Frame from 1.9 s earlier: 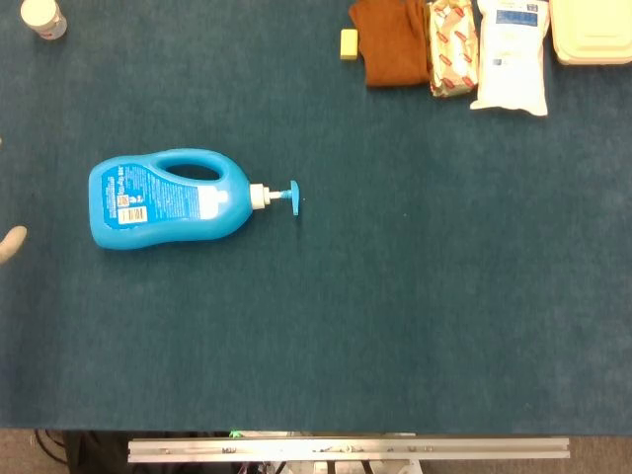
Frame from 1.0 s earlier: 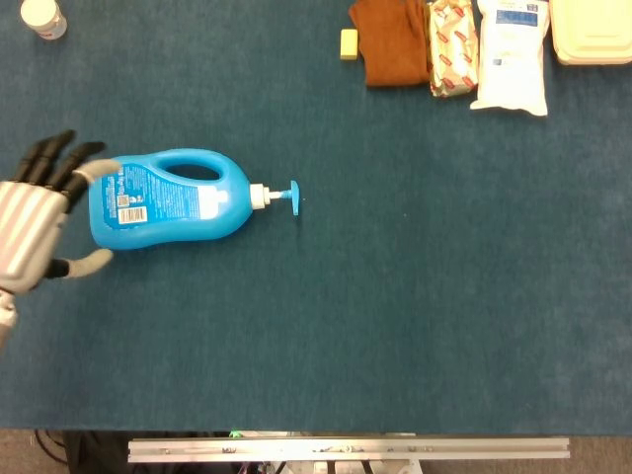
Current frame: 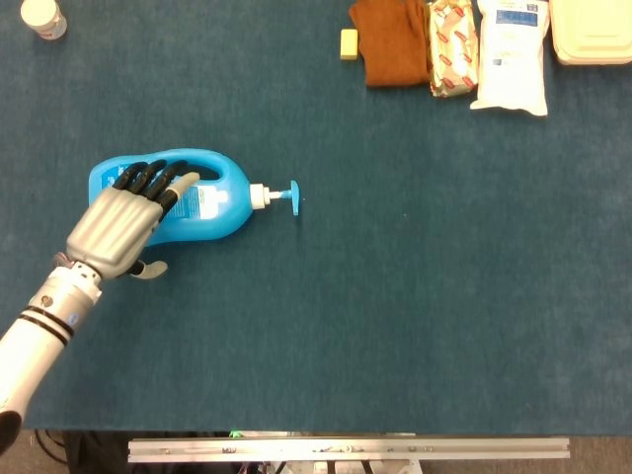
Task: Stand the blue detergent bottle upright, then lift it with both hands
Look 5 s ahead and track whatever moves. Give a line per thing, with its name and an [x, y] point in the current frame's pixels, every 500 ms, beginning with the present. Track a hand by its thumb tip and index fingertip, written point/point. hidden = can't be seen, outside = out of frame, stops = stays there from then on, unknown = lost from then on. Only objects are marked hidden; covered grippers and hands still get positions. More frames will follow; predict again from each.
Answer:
blue detergent pump bottle: [175, 199] [176, 198] [170, 182] [168, 178] [168, 178] [168, 178] [168, 178] [167, 178] [169, 181] [174, 187] [190, 194]
left robot hand: [165, 265]/[197, 176] [156, 246]/[186, 157] [120, 193]/[139, 101] [136, 215]/[165, 135] [190, 251]/[221, 193] [217, 256]/[248, 209] [227, 253]/[258, 211] [223, 250]/[252, 210] [222, 248]/[249, 210] [221, 249]/[241, 216] [224, 237]/[243, 204]

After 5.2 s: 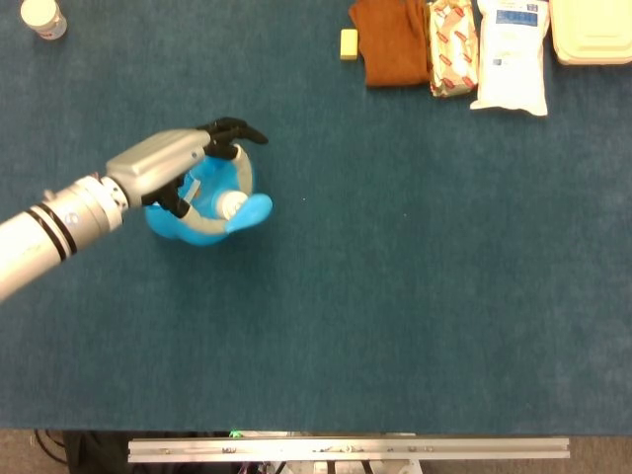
blue detergent pump bottle: [202, 199] [206, 185] [209, 180] [211, 181] [195, 177] [190, 176] [185, 177] [182, 178] [180, 181] [182, 186] [183, 188]
left robot hand: [227, 226]/[247, 191] [224, 188]/[234, 149] [210, 173]/[220, 134] [197, 168]/[210, 130] [189, 164]/[204, 122] [179, 162]/[200, 122] [167, 163]/[193, 116] [161, 163]/[191, 105] [156, 164]/[186, 99] [151, 174]/[183, 103] [135, 179]/[166, 101]

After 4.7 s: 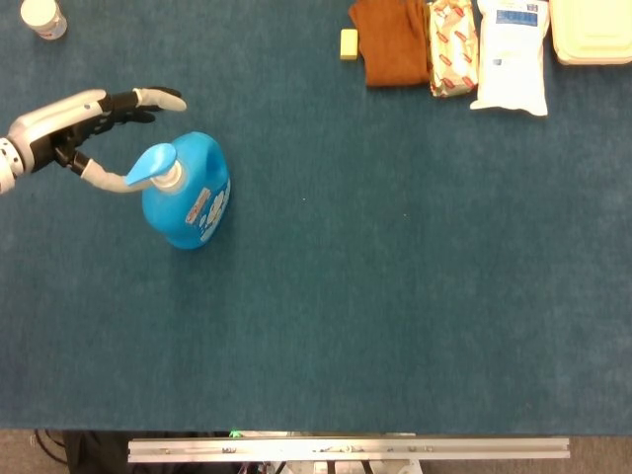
left robot hand: [149, 181]/[184, 107] [125, 178]/[155, 97] [90, 181]/[110, 92] [56, 196]/[59, 98] [51, 223]/[41, 120] [79, 240]/[60, 138] [127, 250]/[111, 151] [161, 242]/[138, 148] [191, 237]/[165, 144] [216, 234]/[195, 141] [218, 212]/[194, 121]

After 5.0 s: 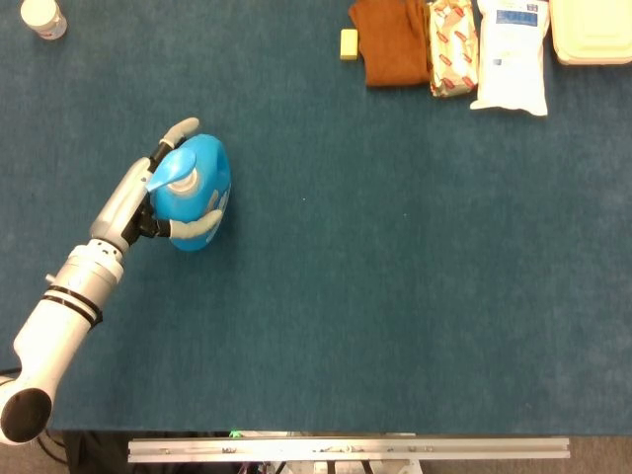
blue detergent pump bottle: [191, 191] [177, 188] [198, 199] [221, 208] [241, 198] [245, 181] [269, 179] [289, 172] [302, 159] [310, 163] [315, 166]
left robot hand: [220, 212]/[196, 121] [192, 212]/[164, 119] [204, 213]/[184, 130] [219, 212]/[208, 139] [237, 191]/[231, 124] [232, 176]/[218, 105] [251, 179]/[236, 103] [269, 174]/[249, 94] [280, 159]/[255, 81] [286, 164]/[262, 86] [292, 169]/[267, 90]
right robot hand: outside outside outside outside outside outside [610, 212]/[607, 132] [543, 194]/[530, 132] [484, 158]/[474, 102] [425, 159]/[413, 104] [378, 158]/[365, 106]

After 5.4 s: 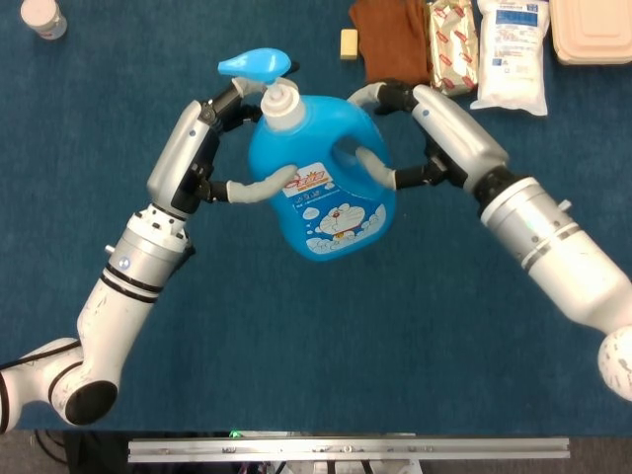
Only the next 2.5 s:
blue detergent pump bottle: [319, 167] [321, 165] [332, 169] [355, 175] [379, 177] [426, 178]
left robot hand: [295, 169]/[271, 90] [296, 168]/[272, 88] [294, 171]/[271, 81] [288, 172]/[274, 55] [268, 157]/[248, 31] [222, 163]/[213, 46]
right robot hand: [359, 151]/[347, 106] [358, 144]/[347, 105] [362, 143]/[353, 109] [373, 144]/[367, 113] [396, 147]/[390, 114] [449, 153]/[443, 117]

